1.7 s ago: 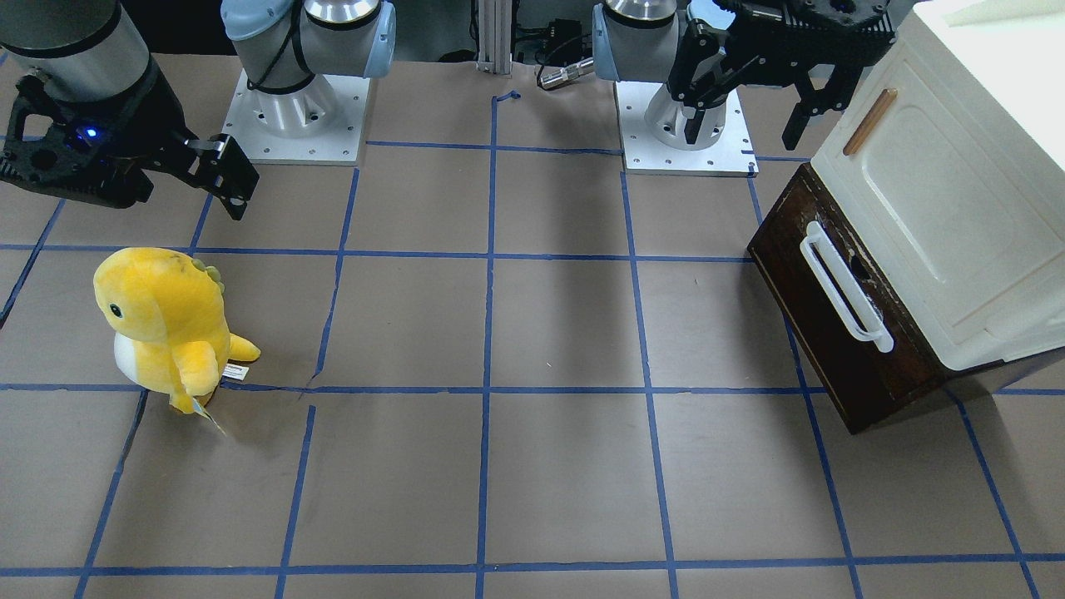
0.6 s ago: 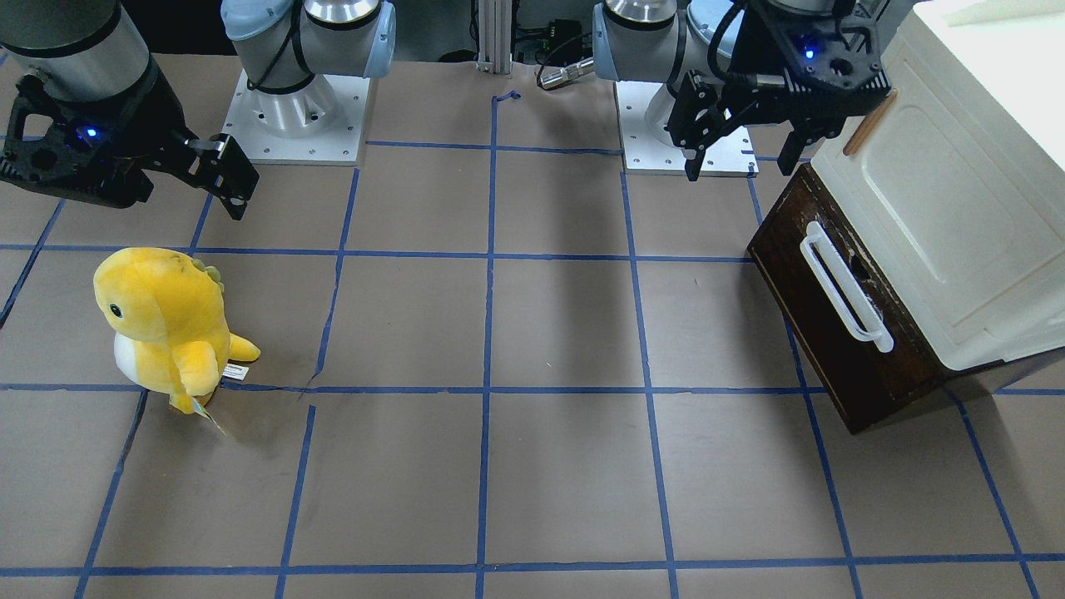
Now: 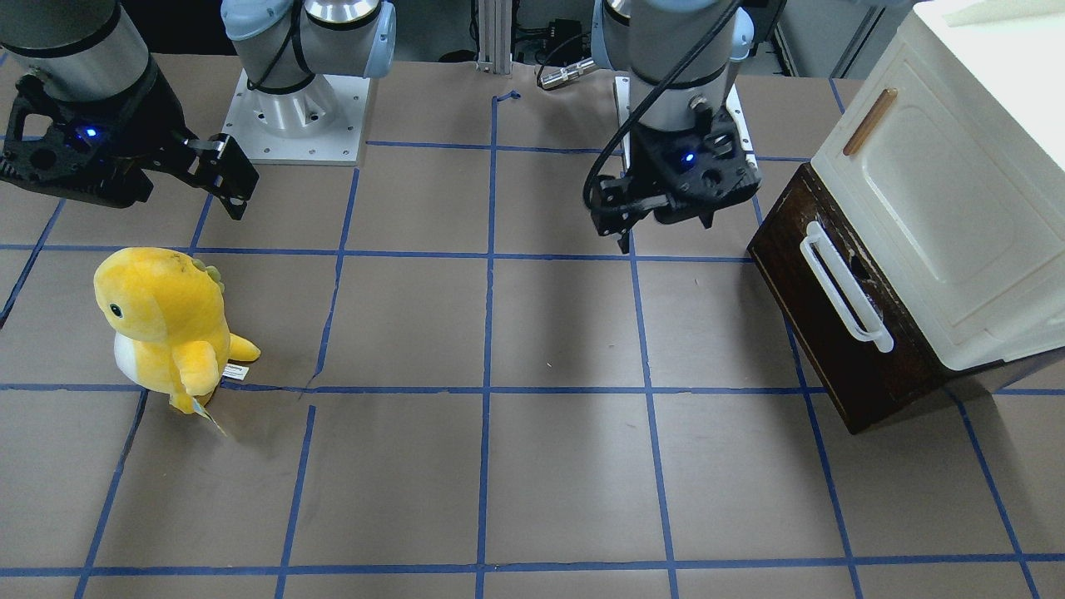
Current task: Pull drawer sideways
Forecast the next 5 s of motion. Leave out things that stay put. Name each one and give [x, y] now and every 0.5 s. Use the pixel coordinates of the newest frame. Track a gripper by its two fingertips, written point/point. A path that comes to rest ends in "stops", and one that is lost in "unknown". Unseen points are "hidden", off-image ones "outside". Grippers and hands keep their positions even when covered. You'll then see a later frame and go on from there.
robot's left gripper: [684, 241]/[614, 268] [710, 264]/[649, 297] [776, 259]/[723, 294] [821, 267]/[770, 299] [834, 286]/[788, 313] [853, 280]/[807, 304] [865, 280]/[822, 301] [865, 283]/[830, 301] [860, 287]/[838, 299] [856, 291]/[842, 299] [853, 295]/[841, 301]

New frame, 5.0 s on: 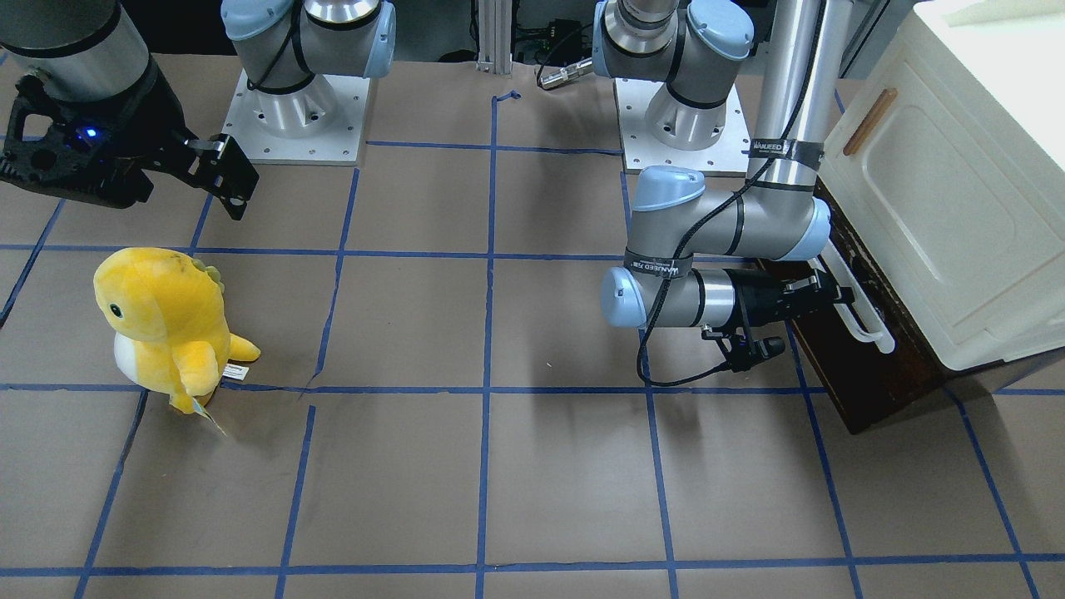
dark brown drawer with white handle: [875, 289] [874, 290] [874, 291] [872, 293] [870, 295] [864, 297] [857, 299] [853, 300] [849, 302] stops
robot's left gripper: [853, 294]/[841, 301] [851, 297]/[841, 302] [848, 299]/[838, 304] [842, 303]/[833, 308] [839, 303]/[830, 308] [830, 305]/[821, 309] [820, 310]/[810, 315] [810, 315]/[801, 320] [807, 317]/[797, 322] [799, 321]/[789, 326] [794, 324]/[784, 328]

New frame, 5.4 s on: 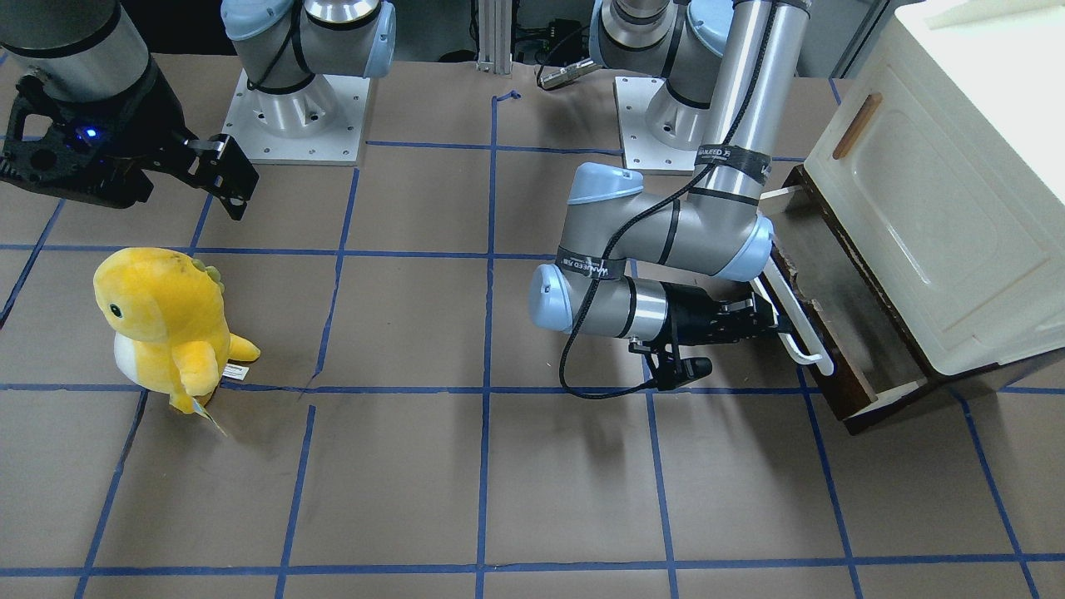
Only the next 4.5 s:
robot's left gripper: [791, 326]/[781, 331] [783, 329]/[774, 333] [777, 334]/[768, 338] [771, 334]/[765, 337] [737, 315]/[703, 324] [704, 280]/[655, 279] [748, 234]/[694, 223] [758, 218]/[712, 206] [773, 217]/[706, 198] [802, 204]/[716, 199]

